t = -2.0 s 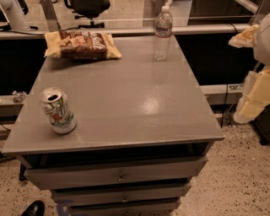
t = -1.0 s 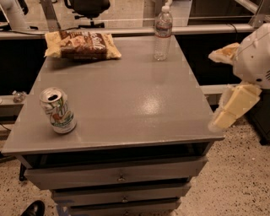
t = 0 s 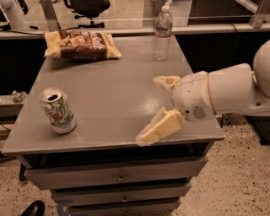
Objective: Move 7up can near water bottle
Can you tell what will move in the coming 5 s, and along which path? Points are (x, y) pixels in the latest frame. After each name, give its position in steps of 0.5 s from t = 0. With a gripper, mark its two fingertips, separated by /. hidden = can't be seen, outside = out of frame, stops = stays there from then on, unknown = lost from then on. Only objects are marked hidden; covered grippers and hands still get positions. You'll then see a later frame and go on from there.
7up can: (58, 111) (58, 111) (58, 111) (58, 111) (58, 111) (58, 111) (58, 111) (58, 109) (60, 107) (67, 104) (84, 97)
robot gripper: (139, 141)/(155, 80) (133, 138)/(151, 78) (120, 138)/(140, 80) (103, 139)/(126, 83) (86, 140)/(111, 87) (70, 138)/(96, 87) (53, 137)/(82, 87) (46, 129)/(67, 96) (49, 123)/(64, 99) (57, 119)/(71, 97) (74, 112)/(88, 91)

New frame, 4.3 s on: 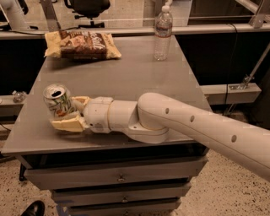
7up can: (62, 106) (78, 99) (95, 92) (119, 84) (149, 72) (171, 57) (180, 45) (180, 47) (179, 49) stops
robot gripper: (51, 121)/(65, 100) (68, 114)/(82, 93) (85, 108)/(99, 87) (109, 100)/(123, 80) (139, 84)/(153, 67) (160, 66)/(176, 53) (169, 54)/(185, 43) (170, 56)/(185, 45) (168, 57)/(184, 48) (166, 60)/(184, 50) (163, 62)/(187, 51)

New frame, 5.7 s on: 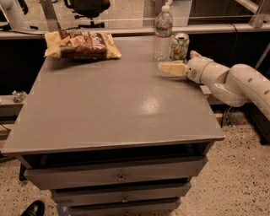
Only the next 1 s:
robot gripper: (160, 66)/(192, 53) (164, 69)/(198, 53) (173, 73)/(206, 52)

